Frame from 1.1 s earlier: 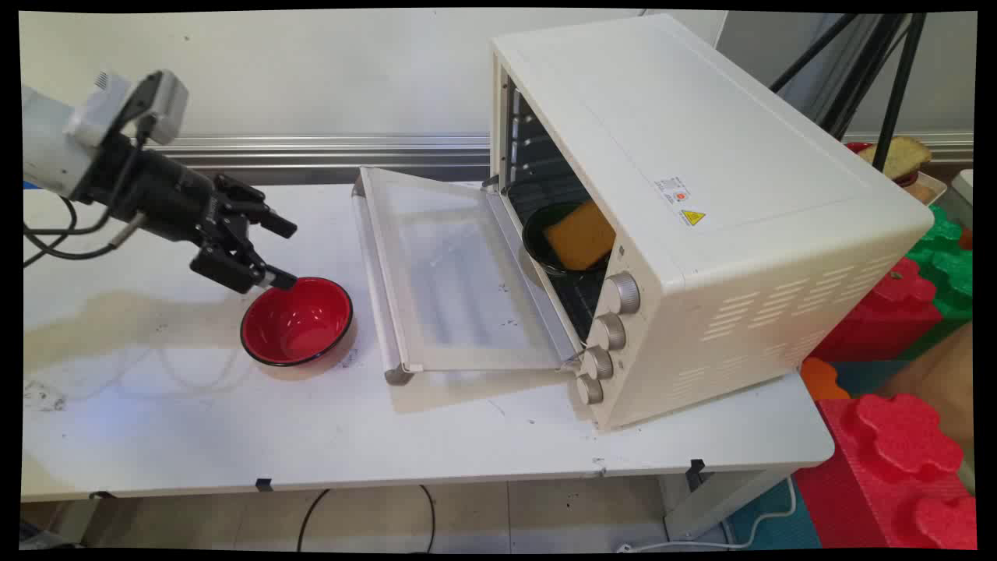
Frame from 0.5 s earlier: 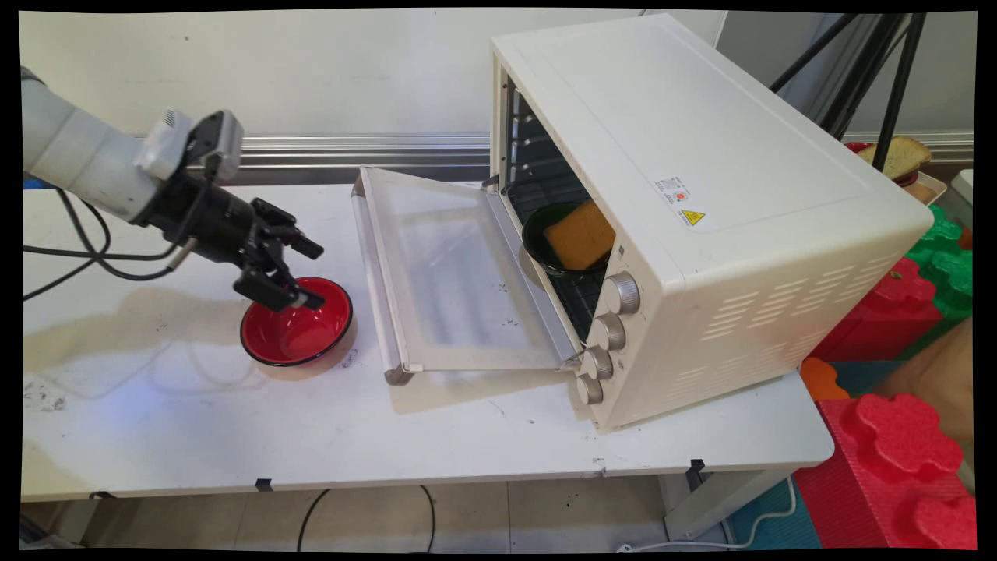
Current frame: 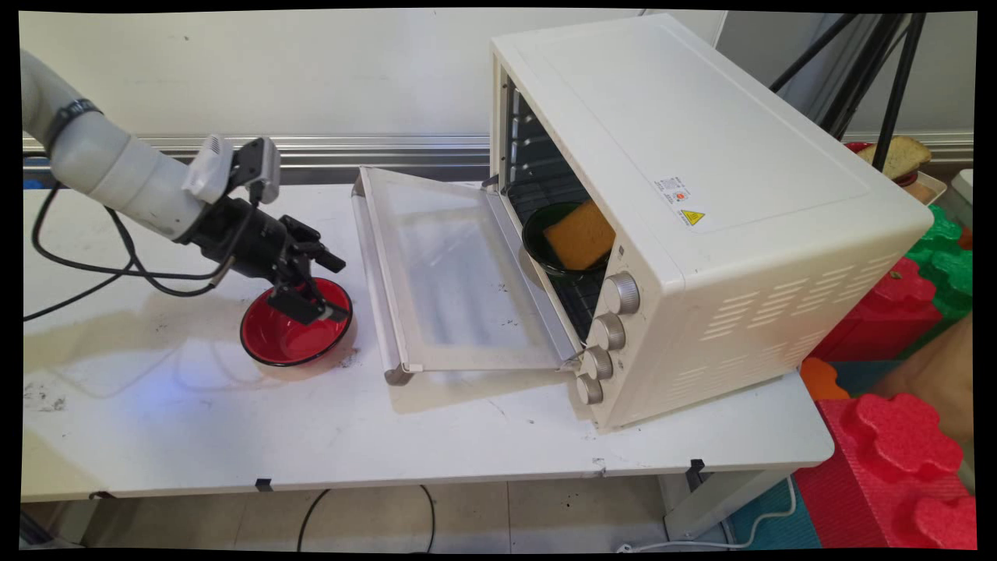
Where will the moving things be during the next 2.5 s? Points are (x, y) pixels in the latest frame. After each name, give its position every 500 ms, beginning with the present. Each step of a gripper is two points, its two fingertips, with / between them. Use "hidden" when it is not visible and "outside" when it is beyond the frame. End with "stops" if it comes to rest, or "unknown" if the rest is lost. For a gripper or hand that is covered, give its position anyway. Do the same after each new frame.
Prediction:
glass oven door: (453, 273) (453, 273) (454, 271) (456, 268) (462, 257) (475, 242)
black robot gripper: (346, 318)/(343, 266) (364, 311)/(362, 287) (370, 304)/(368, 290) (373, 292)/(372, 283) (379, 264)/(378, 256) (398, 229)/(396, 220)

